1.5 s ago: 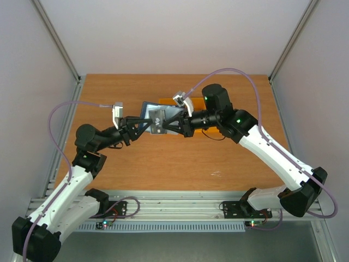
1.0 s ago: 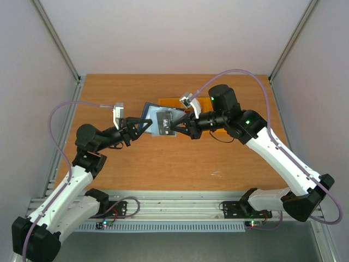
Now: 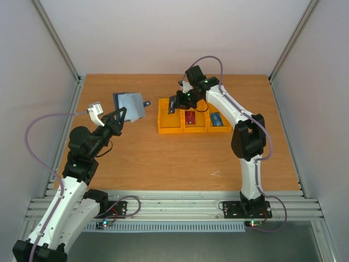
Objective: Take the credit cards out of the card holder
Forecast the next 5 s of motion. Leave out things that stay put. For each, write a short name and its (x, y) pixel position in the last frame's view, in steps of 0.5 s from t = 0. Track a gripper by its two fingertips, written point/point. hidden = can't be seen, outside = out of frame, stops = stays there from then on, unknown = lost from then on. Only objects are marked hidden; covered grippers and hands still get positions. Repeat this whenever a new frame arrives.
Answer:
blue card holder: (129, 106) (131, 106) (133, 105) (135, 105) (148, 100) (150, 100) (152, 103) (152, 104) (146, 113) (148, 119) (161, 112)
black VIP card: (172, 105) (172, 110) (172, 115) (171, 119) (171, 120) (171, 120) (171, 120) (171, 120) hidden hidden hidden
black VIP card: hidden hidden hidden hidden hidden hidden (164, 105) (164, 105) (159, 113) (161, 119) (172, 113)
robot's left gripper: (124, 109)/(124, 109) (124, 109)/(124, 109) (124, 109)/(124, 109) (128, 108)/(128, 108) (138, 100)/(138, 101) (137, 104)/(137, 104) (139, 105)/(139, 105) (141, 105)/(144, 113) (143, 110)/(146, 115) (146, 116)/(146, 116) (138, 108)/(142, 111)
robot's right gripper: (174, 107)/(174, 107) (169, 117)/(169, 117) (169, 117)/(172, 117) (168, 100)/(174, 95) (177, 118)/(183, 102) (167, 112)/(172, 95) (156, 118)/(157, 103) (156, 107)/(156, 106) (151, 120)/(151, 119) (163, 126)/(165, 118) (169, 121)/(170, 120)

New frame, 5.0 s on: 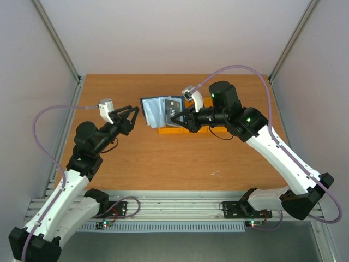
blue card holder: (162, 111) (154, 115) (147, 117) (143, 115) (146, 121) (148, 123) (150, 124) (152, 126) (154, 127) (151, 123) (148, 119)
black VIP card: (173, 112) (163, 116) (155, 118) (153, 117) (155, 123) (155, 126) (155, 128) (156, 129) (157, 130) (155, 126) (154, 122)
robot's left gripper: (131, 106)/(137, 108) (142, 111)/(146, 116) (148, 117)/(150, 119) (148, 117)/(148, 117) (148, 125)/(148, 125) (148, 126)/(148, 126) (148, 127)/(148, 127) (149, 128)/(149, 128) (150, 129)/(150, 129) (149, 124)/(149, 124) (147, 121)/(147, 121)
robot's right gripper: (172, 119)/(172, 119) (169, 121)/(169, 120) (155, 127)/(156, 126) (152, 125)/(153, 125) (153, 132)/(154, 126) (160, 133)/(161, 127) (163, 134)/(163, 129) (165, 135)/(165, 132) (167, 136)/(167, 133) (164, 128)/(165, 122) (164, 123)/(165, 113)

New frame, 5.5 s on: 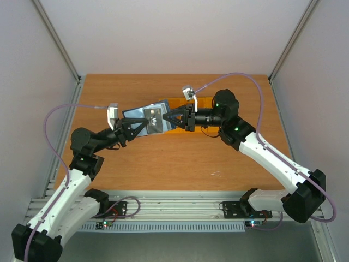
blue card holder: (148, 118) (152, 120) (154, 122) (151, 119) (146, 115) (147, 115) (150, 112) (150, 112) (152, 111) (153, 108) (154, 106)
black VIP card: (153, 121) (156, 123) (157, 125) (155, 121) (152, 116) (153, 116) (155, 113) (156, 113) (156, 112) stops
robot's right gripper: (164, 117)/(164, 116) (167, 117)/(167, 116) (171, 120)/(171, 119) (167, 119)/(167, 116) (161, 121)/(161, 119) (163, 118)/(163, 118) (164, 118)/(164, 117) (164, 117)/(164, 117) (169, 115)/(169, 115) stops

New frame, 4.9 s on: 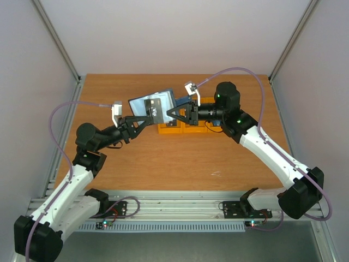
blue card holder: (153, 106) (156, 105) (204, 99) (214, 101) (216, 100) (217, 102) (214, 101) (202, 98) (176, 114) (171, 122) (169, 124)
black VIP card: (154, 111) (154, 109) (152, 111) (168, 108) (169, 116) (169, 117) (172, 119) (172, 119) hidden hidden hidden
robot's left gripper: (149, 118)/(149, 118) (149, 116)/(149, 116) (149, 118)/(149, 118) (166, 112)/(166, 112) (169, 119)/(169, 119) (169, 120)/(169, 120) (166, 116)/(174, 113) (163, 96)/(172, 100) (161, 114)/(163, 127) (162, 124)/(162, 124) (161, 126)/(161, 126)
robot's right gripper: (167, 113)/(167, 113) (173, 110)/(174, 109) (211, 105)/(212, 105) (222, 107)/(222, 107) (223, 105)/(224, 105) (224, 107)/(224, 107) (223, 106)/(223, 106) (213, 103)/(213, 102) (187, 124)/(187, 124) (183, 131)/(185, 125) (188, 130)/(192, 119)

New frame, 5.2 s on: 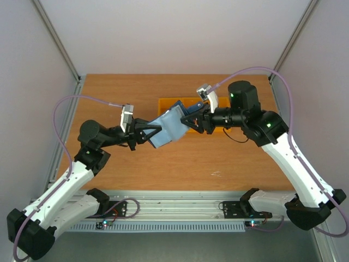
blue card holder: (168, 124) (166, 128) (164, 130) (166, 131) (170, 131) (168, 129) stops
robot's left gripper: (161, 127)/(161, 127) (159, 129)/(159, 129) (160, 128)/(160, 129) (160, 126)/(160, 127) (159, 121)/(160, 130) (162, 119)/(163, 136) (161, 125)/(161, 126) stops
robot's right gripper: (182, 123)/(186, 114) (167, 130)/(172, 114) (164, 139)/(167, 118) (164, 136)/(165, 126) (173, 135)/(175, 124) (167, 130)/(170, 120) (166, 132)/(170, 121) (187, 142)/(192, 119) (181, 132)/(183, 123) (191, 132)/(193, 124) (185, 131)/(186, 130)

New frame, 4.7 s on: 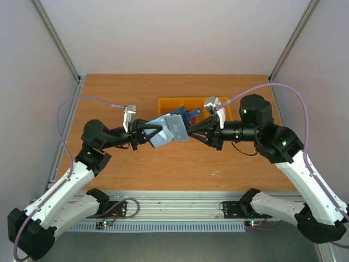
blue card holder: (167, 127) (166, 126) (164, 125) (161, 125) (157, 128) (158, 131) (160, 129) (160, 128) (160, 129) (160, 131) (161, 132)
robot's right gripper: (189, 133)/(190, 129) (180, 129)/(181, 128) (171, 130)/(171, 128) (170, 126)/(170, 126) (162, 130)/(162, 130) (164, 133)/(164, 133) (172, 136)/(173, 131) (173, 133)/(174, 131) (175, 130)/(175, 128) (175, 138)/(183, 117) (169, 136)/(170, 129)

